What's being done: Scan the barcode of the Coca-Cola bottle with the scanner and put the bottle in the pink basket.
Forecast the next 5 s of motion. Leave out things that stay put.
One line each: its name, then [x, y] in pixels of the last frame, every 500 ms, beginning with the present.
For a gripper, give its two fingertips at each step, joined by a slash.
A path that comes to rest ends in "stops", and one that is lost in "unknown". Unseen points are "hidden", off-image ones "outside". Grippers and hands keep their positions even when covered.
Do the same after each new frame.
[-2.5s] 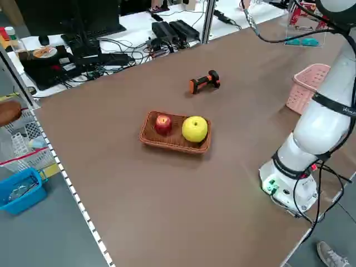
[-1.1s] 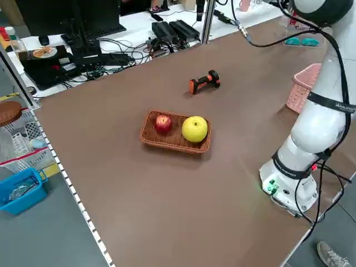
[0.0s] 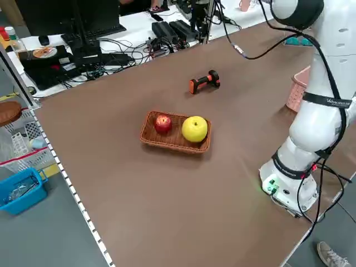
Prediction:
black and orange barcode scanner: [204, 82] [204, 82] [204, 82] [204, 82] [204, 82] [204, 82] [204, 82] [204, 82] [204, 80] [203, 77] [206, 69]
left gripper: [201, 43]/[192, 32] [202, 55]/[193, 44] [204, 65]/[195, 54] [207, 72]/[197, 62] [208, 76]/[198, 66] [209, 80]/[198, 70] [209, 82]/[199, 72] [208, 84]/[199, 74] [206, 82]/[200, 75] [205, 79]/[200, 74] [208, 71]/[205, 67]

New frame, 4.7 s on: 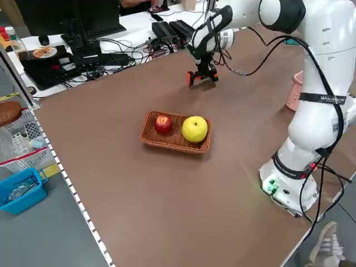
black and orange barcode scanner: [202, 76] [209, 65] [215, 55] [222, 48] [224, 46] stops
red Coca-Cola bottle: hidden hidden [260, 37] [251, 45] [248, 46] [248, 43] [249, 41] [250, 39] stops
left gripper: [204, 78]/[201, 73] [211, 67]/[207, 63] [217, 57]/[214, 53] [223, 50]/[220, 46] [225, 48]/[222, 44] stops
right gripper: outside outside [264, 25]/[268, 28] [257, 32]/[261, 35] [255, 33]/[259, 36] [256, 30]/[260, 33] [257, 28]/[261, 31] [257, 26]/[261, 29] stops

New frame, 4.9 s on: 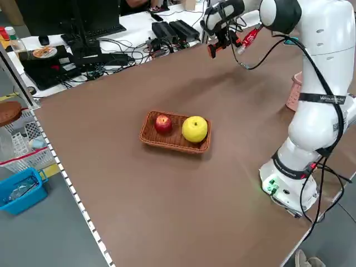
black and orange barcode scanner: [225, 46] [225, 46] [226, 47] [217, 56] [209, 64] [206, 69] [204, 74] [202, 79] stops
red Coca-Cola bottle: [249, 39] [264, 35] [280, 31] hidden hidden hidden hidden hidden hidden hidden hidden
left gripper: [226, 48]/[222, 43] [226, 49]/[223, 44] [227, 50]/[224, 45] [219, 58]/[215, 53] [210, 66]/[207, 62] [207, 72]/[204, 67] [206, 76]/[202, 72] [204, 81]/[201, 77] [206, 82]/[199, 75] [207, 82]/[197, 74] [192, 74]/[182, 65]
right gripper: [256, 27]/[260, 31] [271, 23]/[275, 26] [285, 18]/[289, 21] outside outside outside outside outside outside outside outside

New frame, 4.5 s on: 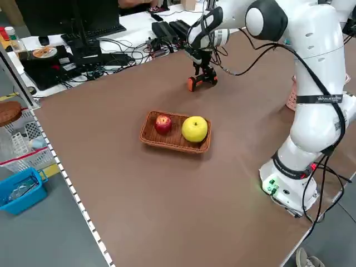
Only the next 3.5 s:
left gripper: [207, 82]/[197, 74] [192, 74]/[182, 65] [177, 67]/[168, 56] [166, 57]/[159, 46] [176, 41]/[177, 32] [185, 25]/[195, 18] [189, 20]/[202, 13] [189, 21]/[202, 14]

